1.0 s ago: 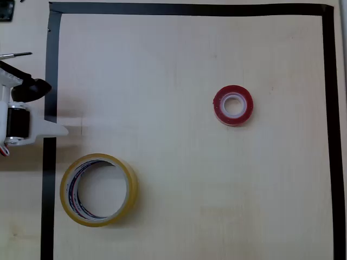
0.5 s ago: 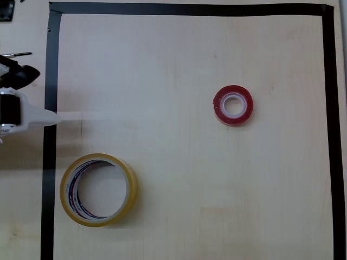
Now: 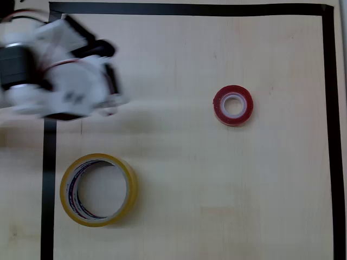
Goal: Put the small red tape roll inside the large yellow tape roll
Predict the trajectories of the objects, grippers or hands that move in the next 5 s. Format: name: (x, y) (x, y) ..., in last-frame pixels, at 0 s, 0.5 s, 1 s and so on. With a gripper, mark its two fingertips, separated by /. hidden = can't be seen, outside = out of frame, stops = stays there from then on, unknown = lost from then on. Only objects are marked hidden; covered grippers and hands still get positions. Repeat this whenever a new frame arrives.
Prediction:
small red tape roll: (233, 106) (233, 106) (236, 106) (239, 107) (231, 108) (223, 109) (211, 110) (211, 110) (211, 110) (201, 110) (191, 109)
gripper: (127, 102)/(127, 102) (185, 106)/(209, 95) (200, 109)/(232, 93) (204, 124)/(238, 110) (181, 127)/(217, 115) (169, 125)/(205, 113) (158, 100)/(194, 83) (168, 116)/(204, 101) (173, 121)/(208, 106) (170, 128)/(205, 115) (156, 128)/(181, 119)

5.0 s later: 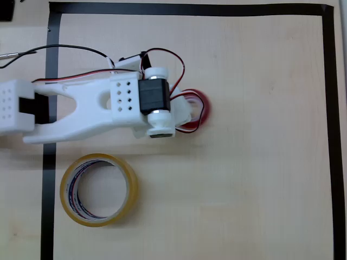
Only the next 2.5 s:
small red tape roll: (191, 109) (167, 115) (138, 128) (98, 177) (104, 189) (100, 190)
gripper: (156, 128)/(181, 119) (148, 126)/(155, 124) (116, 139)/(124, 137) (77, 180)/(85, 180) (76, 187)/(91, 187) (54, 178)/(70, 177)

